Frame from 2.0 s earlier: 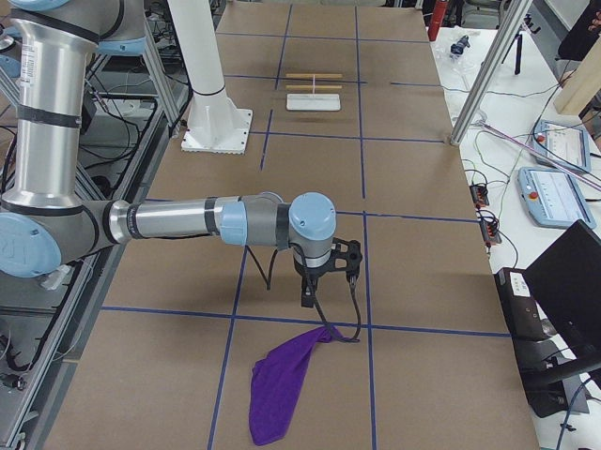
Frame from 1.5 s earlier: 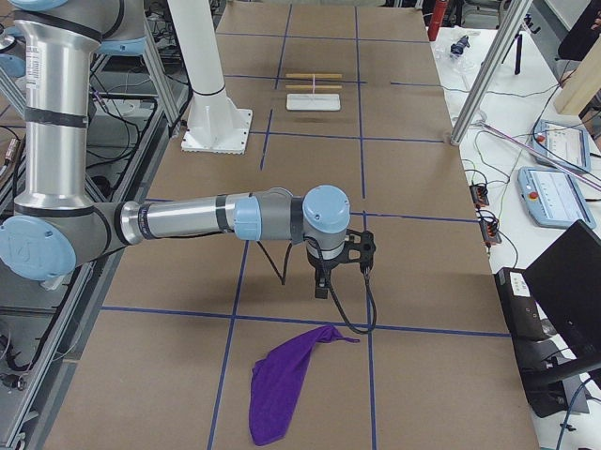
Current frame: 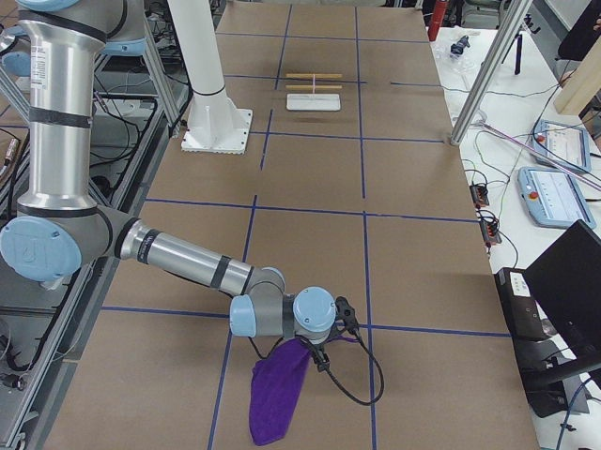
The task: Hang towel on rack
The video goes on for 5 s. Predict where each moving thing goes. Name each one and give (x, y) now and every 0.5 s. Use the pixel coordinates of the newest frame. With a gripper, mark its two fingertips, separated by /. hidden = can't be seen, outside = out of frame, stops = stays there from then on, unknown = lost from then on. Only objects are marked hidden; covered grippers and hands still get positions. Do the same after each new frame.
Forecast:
purple towel: (285, 380) (285, 380) (285, 380) (285, 379) (286, 375) (292, 362) (302, 348) (333, 286) (344, 223) (352, 159) (349, 130)
robot's left gripper: outside outside outside outside outside outside outside outside outside/(361, 4) (372, 16)/(369, 20) (368, 33)/(369, 32)
robot's right gripper: (305, 329)/(318, 360) (295, 334)/(308, 364) (284, 342)/(297, 372) (280, 345)/(293, 373) (287, 349)/(295, 364) (297, 345)/(298, 347) (320, 319)/(321, 321) (350, 263)/(352, 265) (370, 194)/(371, 197) (368, 129)/(368, 131) (351, 100)/(352, 102)

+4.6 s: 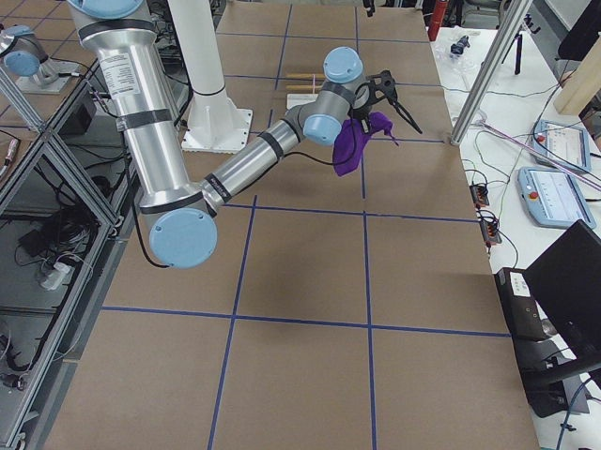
purple towel: (355, 141) (347, 125) (338, 110) (331, 98) (328, 96) (325, 94) (323, 94) (323, 94) (343, 97) (344, 99) (333, 100)
robot's left gripper: (372, 21)/(369, 24) (366, 40)/(368, 38) (348, 68)/(356, 62) (338, 81)/(349, 74) (343, 84)/(356, 75) (344, 86)/(357, 77) (344, 88)/(354, 83) (349, 87)/(349, 86) (350, 86)/(350, 85) (351, 85)/(351, 85) (354, 78)/(355, 78)
robot's right gripper: (363, 117)/(364, 120) (346, 94)/(347, 96) (339, 86)/(339, 88) (337, 81)/(337, 83) (332, 79)/(333, 81) (329, 78)/(330, 79) (328, 78)/(329, 80) (328, 78)/(328, 80) (322, 73)/(327, 87) (299, 91)/(305, 112) (304, 118)/(308, 139)

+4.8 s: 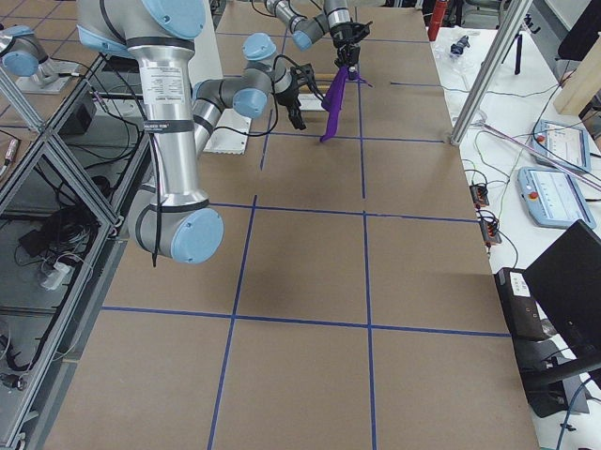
purple towel: (335, 99) (330, 102) (324, 105) (319, 94) (314, 81) (318, 81) (322, 83) (323, 85) (323, 88) stops
robot's left gripper: (351, 83)/(352, 82) (352, 78)/(353, 77) (337, 83)/(337, 83) (319, 78)/(319, 78) (326, 62)/(326, 62) (334, 54)/(335, 54) (335, 57)/(335, 57) (334, 59)/(334, 59) (327, 57)/(330, 65) (332, 48)/(331, 59) (343, 30)/(338, 41)
robot's right gripper: (299, 108)/(304, 128) (307, 130)/(311, 149) (308, 153)/(312, 171) (313, 186)/(321, 208) (322, 213)/(329, 239) (330, 232)/(335, 261) (332, 232)/(337, 261) (332, 234)/(336, 264) (332, 237)/(336, 266) (328, 248)/(332, 278) (325, 254)/(328, 284)

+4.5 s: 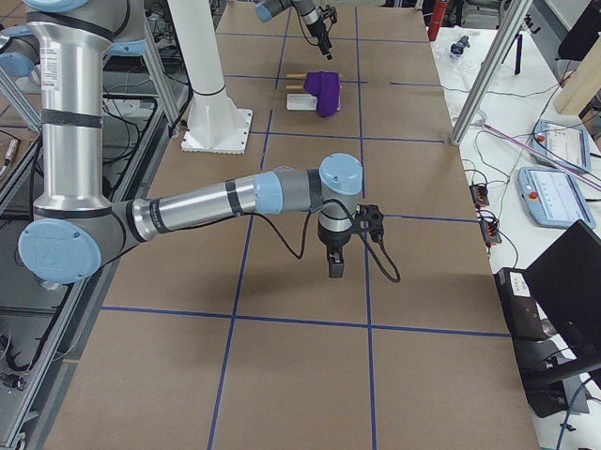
robot's left gripper: (332, 48)/(331, 59) (343, 29)/(338, 40) (354, 3)/(347, 14) outside/(343, 0) stops
robot's right gripper: (328, 248)/(332, 278) (325, 254)/(328, 284) (323, 264)/(325, 296) (317, 278)/(318, 312) (310, 281)/(310, 315) (304, 286)/(302, 321) (305, 286)/(303, 321) (308, 284)/(306, 319) (318, 282)/(318, 317) stops

